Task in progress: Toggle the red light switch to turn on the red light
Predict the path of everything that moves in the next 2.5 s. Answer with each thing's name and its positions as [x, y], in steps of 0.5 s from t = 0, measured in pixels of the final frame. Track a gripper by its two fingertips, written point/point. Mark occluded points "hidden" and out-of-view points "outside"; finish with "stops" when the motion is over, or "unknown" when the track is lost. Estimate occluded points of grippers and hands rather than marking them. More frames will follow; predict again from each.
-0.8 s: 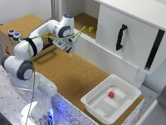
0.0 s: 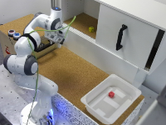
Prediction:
gripper: [60, 43]/[52, 39] [50, 35]/[41, 33] [40, 28]/[31, 29] [30, 24]/[20, 26] [20, 22]/[11, 24] [16, 21]/[6, 24]

